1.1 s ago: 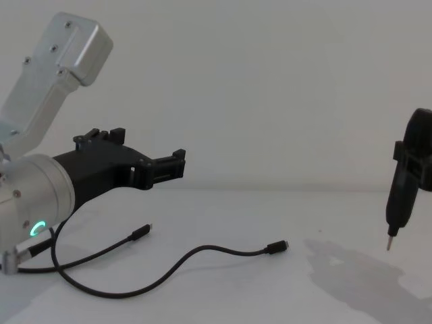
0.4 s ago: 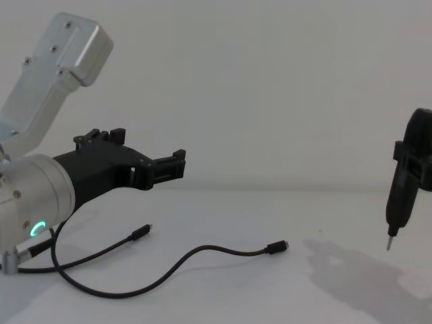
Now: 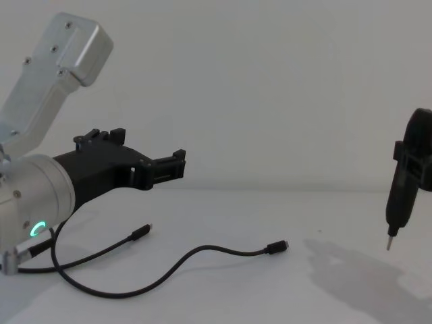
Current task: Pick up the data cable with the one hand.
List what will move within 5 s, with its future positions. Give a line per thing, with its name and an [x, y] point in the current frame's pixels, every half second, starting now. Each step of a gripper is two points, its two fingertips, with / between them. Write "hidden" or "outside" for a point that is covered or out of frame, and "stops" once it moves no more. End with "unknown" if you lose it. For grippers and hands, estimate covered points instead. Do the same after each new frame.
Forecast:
black voltage tester pen: [409, 173] [409, 173] [409, 173] [409, 173] [409, 173] [409, 173] [409, 173] [409, 173] [409, 173] [395, 169] [358, 165]
robot's left gripper: [127, 127]/[183, 150] [127, 127]/[183, 149] [157, 128]/[209, 151] [187, 146]/[233, 169] [198, 175]/[238, 198] [194, 189]/[231, 215] [197, 203]/[235, 232] [191, 230]/[229, 259] [186, 239]/[221, 265] [191, 247]/[209, 260] [194, 252]/[197, 255]
robot's right gripper: [400, 150]/[417, 147] [400, 150]/[417, 147] [400, 150]/[417, 147] [400, 150]/[417, 147] [400, 150]/[417, 147] [400, 150]/[417, 147] [400, 150]/[417, 147] [400, 150]/[417, 147] [400, 150]/[417, 147] [392, 147]/[409, 144] [350, 140]/[366, 138]

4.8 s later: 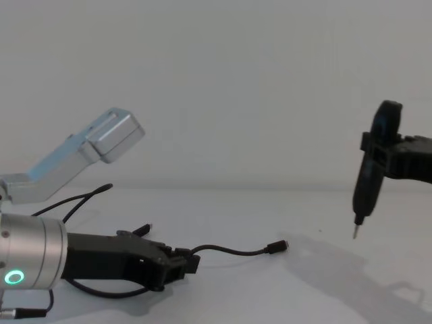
black voltage tester pen: [375, 163] [334, 171] [304, 182] [288, 178] [285, 173] stops
robot's right gripper: [365, 141]/[382, 139] [325, 151]/[340, 148] [292, 163]/[307, 159] [277, 158]/[292, 154] [275, 154]/[289, 150] [274, 156]/[288, 152] [272, 156]/[285, 152] [274, 155]/[287, 151] [274, 153]/[287, 149] [274, 157]/[287, 153] [274, 159]/[287, 155]

